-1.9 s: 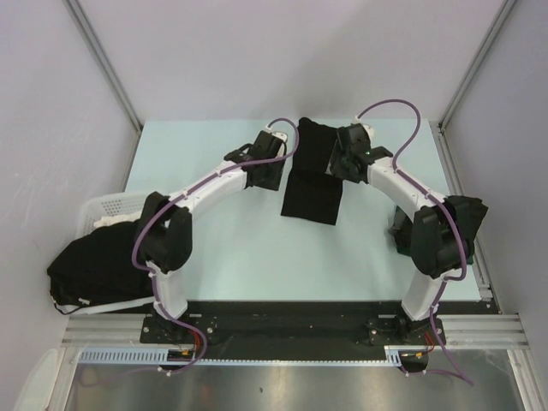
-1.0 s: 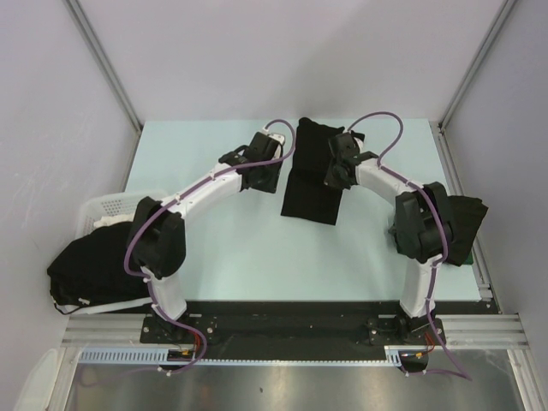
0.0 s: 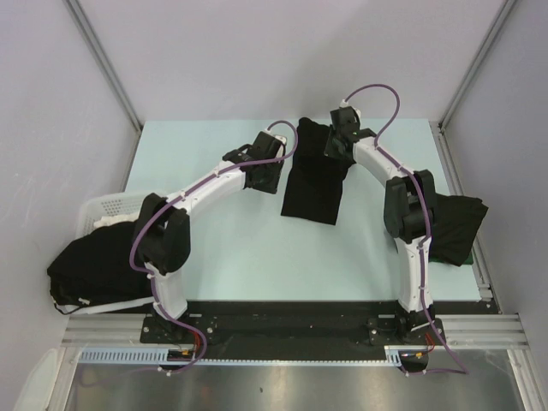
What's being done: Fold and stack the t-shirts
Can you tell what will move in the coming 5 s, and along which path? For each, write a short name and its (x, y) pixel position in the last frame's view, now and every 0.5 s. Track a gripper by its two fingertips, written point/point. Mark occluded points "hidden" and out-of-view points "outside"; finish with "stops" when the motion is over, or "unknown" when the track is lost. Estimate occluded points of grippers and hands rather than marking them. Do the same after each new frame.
robot's left gripper: (267, 188)/(274, 190) (267, 188)/(274, 190) (272, 191)/(272, 191) (271, 192)/(271, 192) (270, 193)/(270, 193) (272, 196)/(272, 196) (277, 218)/(283, 219) (288, 209)/(296, 210) (282, 209)/(293, 211) (280, 211)/(291, 212) (281, 214)/(292, 216)
robot's right gripper: (331, 155)/(331, 155) (331, 162)/(331, 162) (318, 164)/(318, 164) (313, 177)/(313, 177) (317, 157)/(317, 157) (322, 160)/(326, 160) (343, 169)/(350, 171) (356, 169)/(363, 171) (358, 170)/(365, 171) stops

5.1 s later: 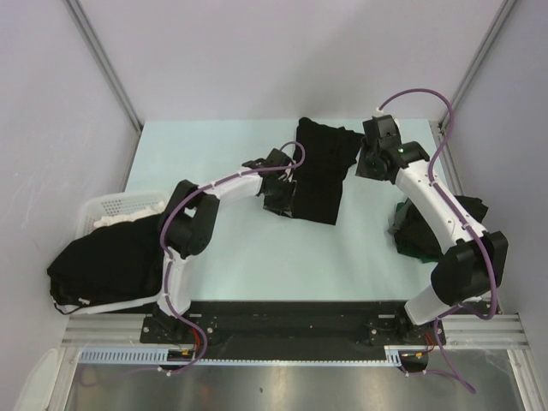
black t-shirt: (319, 170) (319, 170) (319, 170) (319, 170) (319, 170) (319, 170) (319, 170) (319, 170) (320, 169) (322, 166) (326, 157)
robot's left gripper: (281, 214)/(292, 215) (284, 213)/(290, 214) (287, 213)/(287, 213) (286, 213)/(286, 213) (285, 213)/(285, 213) (285, 213)/(285, 213) (285, 213)/(285, 213) (285, 213)/(285, 213) (284, 213)/(284, 213) (290, 200)/(290, 200) (294, 176)/(294, 176)
robot's right gripper: (361, 172)/(368, 174) (362, 174)/(367, 175) (341, 207)/(350, 209) (329, 220)/(338, 223) (324, 220)/(333, 223) (326, 222)/(334, 224) (326, 221)/(334, 224) (326, 221)/(333, 223) (329, 222)/(329, 222) (340, 207)/(340, 207) (343, 190)/(343, 190)

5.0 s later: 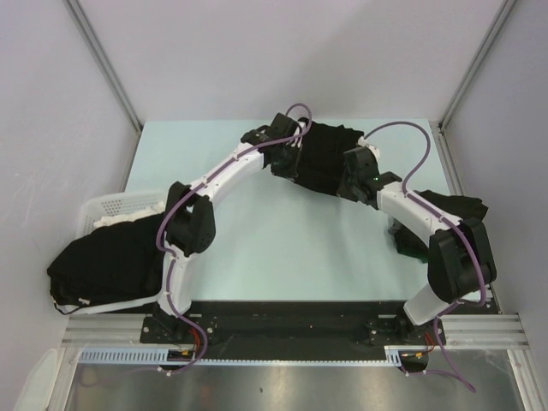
black t-shirt: (326, 157) (322, 152) (325, 146) (326, 141) (326, 137) (330, 136) stops
robot's left gripper: (294, 179)/(294, 179) (296, 155)/(296, 155) (300, 134)/(300, 134) (306, 117)/(306, 117) (302, 122)/(302, 122) (281, 125)/(294, 122) (293, 130)/(307, 129) (297, 130)/(312, 129) (296, 134)/(310, 131) (299, 134)/(312, 130) (304, 135)/(315, 131)
robot's right gripper: (342, 193)/(342, 193) (346, 161)/(346, 161) (350, 134)/(350, 134) (355, 116)/(355, 116) (349, 117)/(349, 117) (373, 116)/(373, 116) (360, 118)/(360, 118) (361, 119)/(361, 119) (359, 124)/(359, 124) (357, 126)/(357, 126) (355, 126)/(355, 126)

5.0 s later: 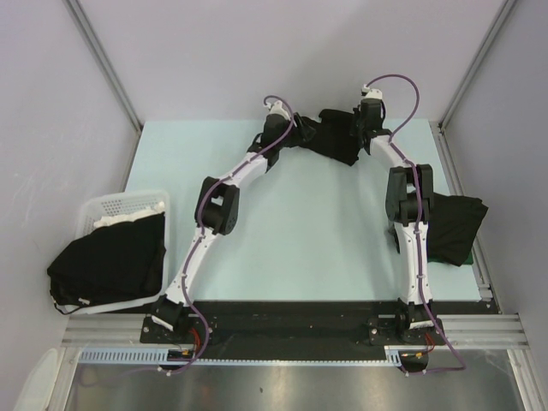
black t-shirt: (332, 136) (332, 137) (331, 140) (334, 143) (335, 151) (326, 167) (319, 186) (314, 195) stops
robot's left gripper: (304, 136)/(315, 132) (310, 139)/(315, 137) (311, 150)/(311, 150) (315, 155)/(315, 155) (317, 170)/(317, 170) (308, 186)/(308, 186) (301, 206)/(301, 206) (296, 218)/(301, 218) (298, 186)/(306, 187) (277, 174)/(283, 174) (292, 155)/(301, 154)
robot's right gripper: (355, 126)/(355, 126) (355, 126)/(355, 126) (356, 126)/(356, 126) (356, 126)/(356, 126) (356, 127)/(356, 127) (350, 128)/(364, 129) (353, 119)/(369, 121) (354, 120)/(373, 122) (356, 121)/(376, 123) (354, 129)/(372, 133) (351, 134)/(368, 138)

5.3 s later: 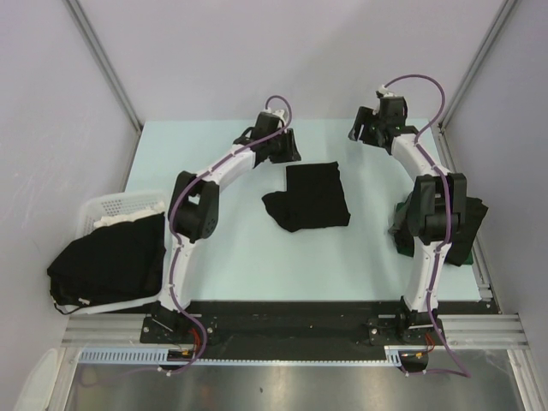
robot's left gripper: (291, 160)/(299, 159) (286, 165)/(294, 164) (284, 171)/(293, 170) (284, 175)/(293, 174) (286, 172)/(293, 171) (289, 172)/(293, 172) stops
robot's right gripper: (350, 136)/(367, 140) (348, 142)/(364, 146) (344, 143)/(361, 148) (339, 147)/(354, 153) (340, 147)/(355, 153) (337, 149)/(350, 155) (337, 167)/(350, 174) (332, 168)/(344, 174) (330, 170)/(334, 172) (331, 171)/(331, 171) (326, 164)/(326, 164)

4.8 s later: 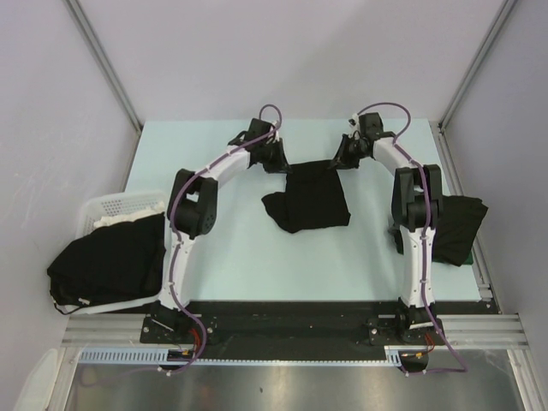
black t-shirt: (311, 198) (312, 201) (313, 205) (314, 212) (313, 216) (311, 213) stops
robot's left gripper: (292, 172)/(292, 172) (294, 176)/(294, 176) (294, 185)/(294, 185) (288, 206)/(288, 206) (279, 210)/(279, 210) (274, 204)/(274, 204) (272, 201)/(272, 201) (270, 204)/(270, 204) (274, 200)/(274, 200) (268, 202)/(272, 202) (263, 184)/(269, 184)
robot's right gripper: (329, 168)/(329, 168) (327, 165)/(327, 165) (337, 172)/(337, 172) (335, 186)/(335, 186) (330, 192)/(330, 192) (320, 180)/(320, 180) (315, 179)/(315, 179) (314, 183)/(314, 183) (316, 186)/(316, 186) (311, 187)/(319, 188) (312, 171)/(334, 175)

